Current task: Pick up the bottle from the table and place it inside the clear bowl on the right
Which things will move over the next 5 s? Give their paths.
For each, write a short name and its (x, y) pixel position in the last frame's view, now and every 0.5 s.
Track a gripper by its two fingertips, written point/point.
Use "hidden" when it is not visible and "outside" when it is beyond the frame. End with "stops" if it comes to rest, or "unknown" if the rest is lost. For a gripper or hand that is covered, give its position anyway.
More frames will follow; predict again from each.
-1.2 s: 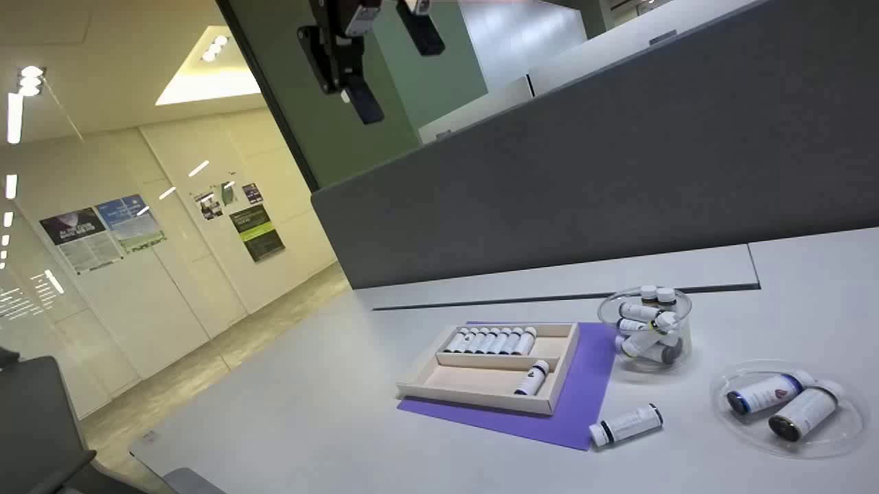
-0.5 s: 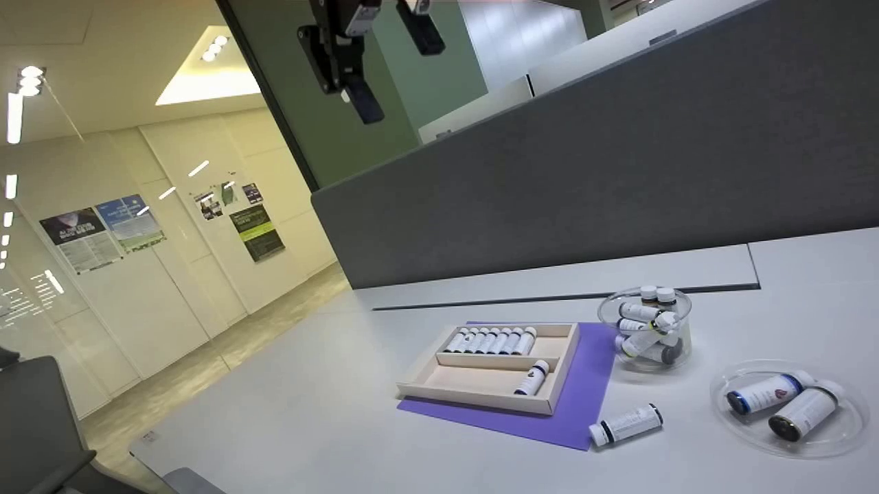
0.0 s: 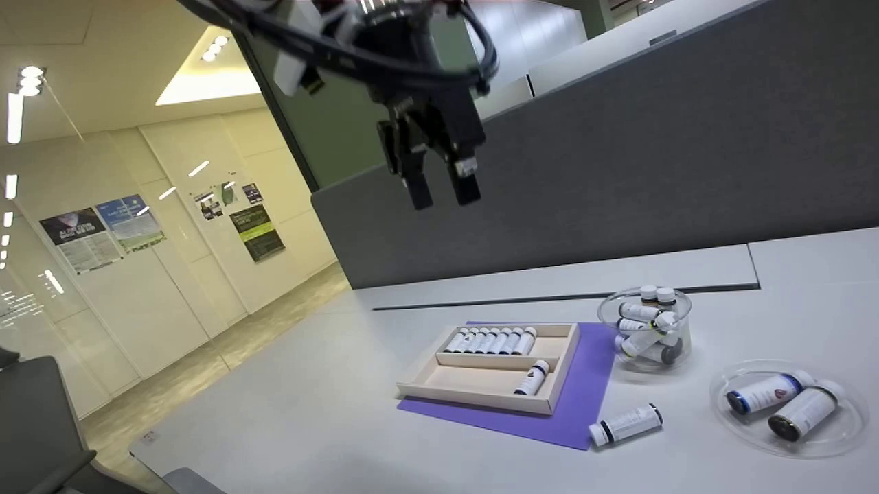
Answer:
small white bottle with dark bands: (626, 425) (626, 425) (626, 425) (626, 425) (626, 425) (625, 424) (618, 419) (606, 411) (601, 357) (608, 310) (631, 283)
gripper: (471, 199)/(427, 206) (512, 315)/(483, 296) (564, 374)/(534, 348) (562, 369)/(533, 343) (630, 397)/(602, 350) (654, 427)/(625, 376) (645, 421)/(631, 396) (638, 417)/(632, 406) (634, 369)/(628, 359) (633, 317)/(626, 307) (671, 273)/(664, 261)

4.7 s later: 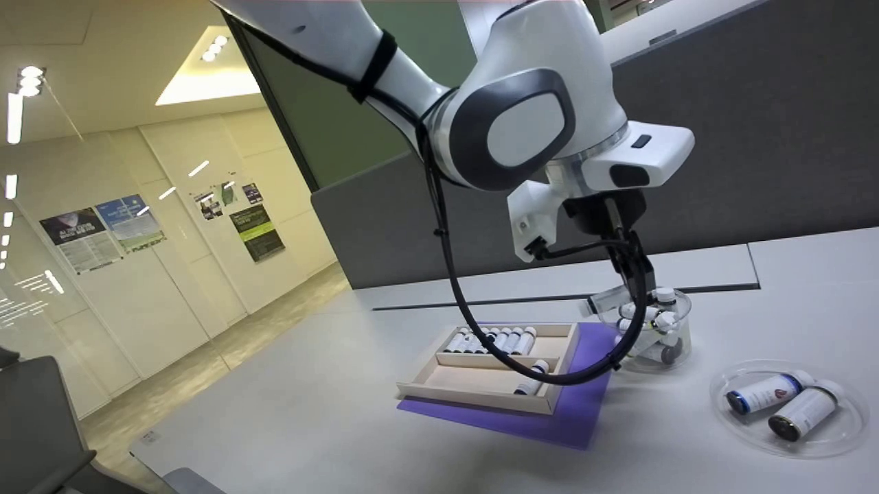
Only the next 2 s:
small white bottle with dark bands: (613, 296) (641, 276) (655, 290) (647, 305) (644, 306)
gripper: (645, 302)/(639, 291) (675, 271)/(668, 260) (687, 284)/(679, 272) (688, 304)/(669, 278) (682, 281)/(650, 237)

